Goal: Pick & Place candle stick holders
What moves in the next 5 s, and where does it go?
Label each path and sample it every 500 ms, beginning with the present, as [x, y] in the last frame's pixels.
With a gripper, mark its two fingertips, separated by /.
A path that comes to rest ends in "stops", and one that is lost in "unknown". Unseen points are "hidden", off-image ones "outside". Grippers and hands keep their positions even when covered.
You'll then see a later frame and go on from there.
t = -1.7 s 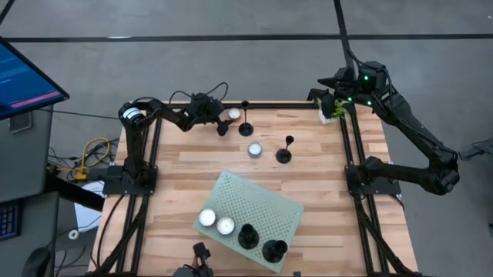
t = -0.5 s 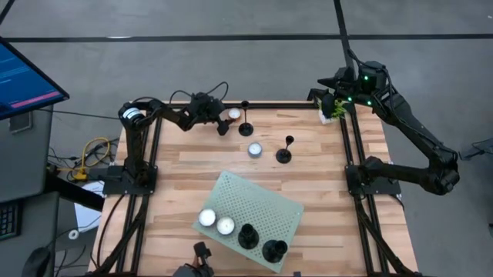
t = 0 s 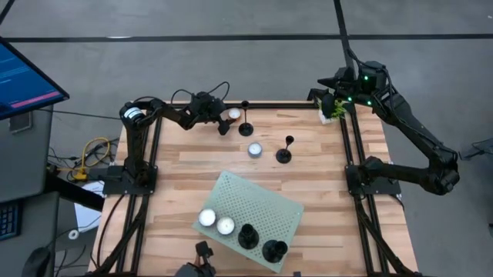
left gripper: [236, 120]/[230, 111] [235, 119]/[231, 110] [235, 119]/[232, 110] [229, 120]/[227, 112] [216, 110]/[218, 102] [220, 115]/[220, 107] [227, 116]/[229, 108] [234, 118]/[236, 109] [238, 118]/[238, 109] stops
right gripper: [310, 95]/[317, 81] [302, 92]/[309, 81] [294, 89]/[301, 81] [273, 99]/[279, 90] [275, 115]/[278, 105] [299, 118]/[302, 110] [317, 121]/[320, 112] stops

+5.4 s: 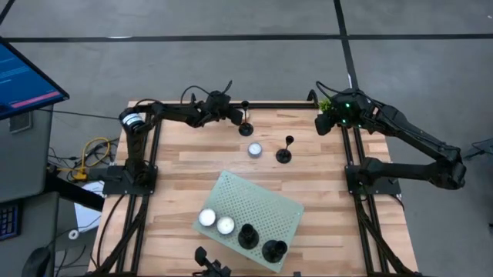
white candle in orange cup: [243, 115] [242, 115] [242, 116] [241, 116] [240, 117] [236, 113] [215, 114] [218, 152] [220, 189] [218, 194] [217, 195]
left gripper: [241, 120]/[243, 110] [241, 120]/[243, 110] [240, 121]/[243, 111] [240, 121]/[243, 111] [238, 122]/[242, 112] [233, 118]/[237, 108] [213, 119]/[216, 108] [213, 157]/[219, 145] [216, 194]/[224, 182] [213, 199]/[221, 186] [212, 200]/[221, 186]

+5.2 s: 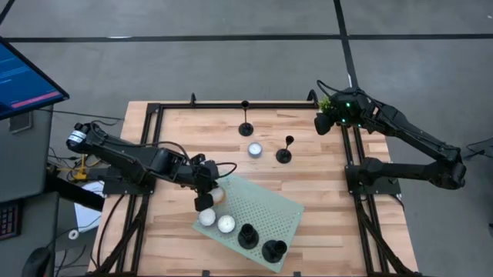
left gripper: [212, 200]/[221, 186] [213, 184]/[221, 170] [217, 152]/[221, 138] [230, 146]/[233, 135] [243, 145]/[246, 136] [247, 152]/[251, 142] [249, 154]/[252, 143] [249, 155]/[252, 143] [249, 154]/[251, 144] stops

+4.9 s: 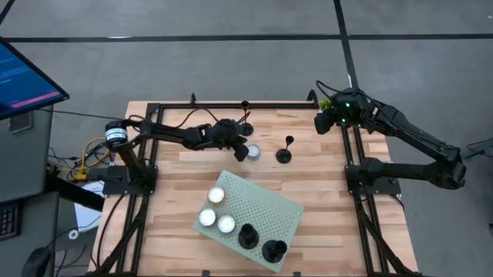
white candle in blue cup: [253, 152] [252, 152] [249, 152] [248, 153] [245, 146] [243, 159] [241, 178] [238, 197] [239, 202] stops
left gripper: [245, 151]/[248, 140] [247, 155]/[250, 145] [246, 157]/[250, 145] [244, 158]/[249, 147] [242, 150]/[246, 139] [239, 163]/[245, 152] [236, 182]/[243, 171] [232, 201]/[242, 189] [231, 204]/[242, 193] stops

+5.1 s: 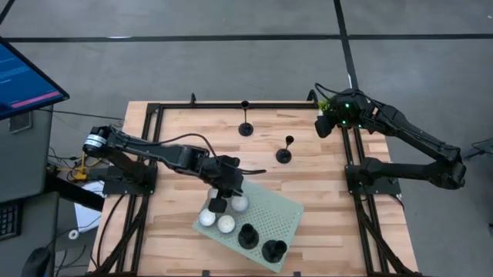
left gripper: [230, 204]/[243, 193] [219, 162]/[225, 154] [209, 120]/[206, 115] [203, 114]/[200, 109] [203, 114]/[200, 109] [204, 115]/[201, 110] [205, 117]/[202, 111] [205, 117]/[203, 112] [205, 118]/[203, 112] [204, 117]/[201, 111] [207, 114]/[201, 106]
right gripper: [319, 125]/[321, 116] [303, 117]/[306, 107] [287, 109]/[291, 98] [258, 101]/[264, 90] [246, 111]/[251, 101] [244, 112]/[249, 103] [243, 114]/[247, 104] [243, 114]/[246, 105] [243, 114]/[246, 105] [246, 113]/[249, 103] [261, 112]/[267, 100]

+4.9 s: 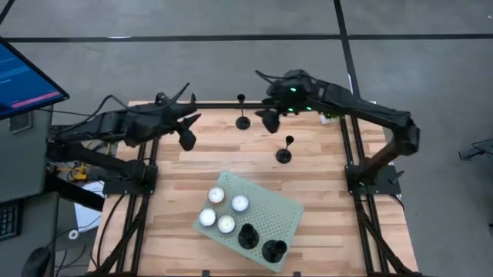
tall black candlestick holder: [243, 113] [243, 113] [243, 113] [243, 113] [243, 114] [244, 111] [244, 113] [246, 120] [246, 122] [255, 110] [296, 122]
left gripper: [202, 114]/[197, 107] [226, 115]/[216, 103] [241, 119]/[233, 106] [247, 114]/[243, 106] [245, 109]/[244, 105] [246, 105]/[245, 101] [241, 107]/[240, 103] [245, 113]/[244, 109] [246, 115]/[245, 112] [245, 119]/[244, 113] [232, 115]/[230, 105]
right gripper: [255, 113]/[261, 102] [287, 109]/[292, 95] [292, 109]/[299, 97] [293, 109]/[300, 98] [293, 109]/[301, 98] [290, 112]/[299, 101] [261, 115]/[265, 100] [242, 127]/[243, 109] [241, 122]/[243, 118] [251, 109]/[251, 105] [291, 121]/[292, 117]

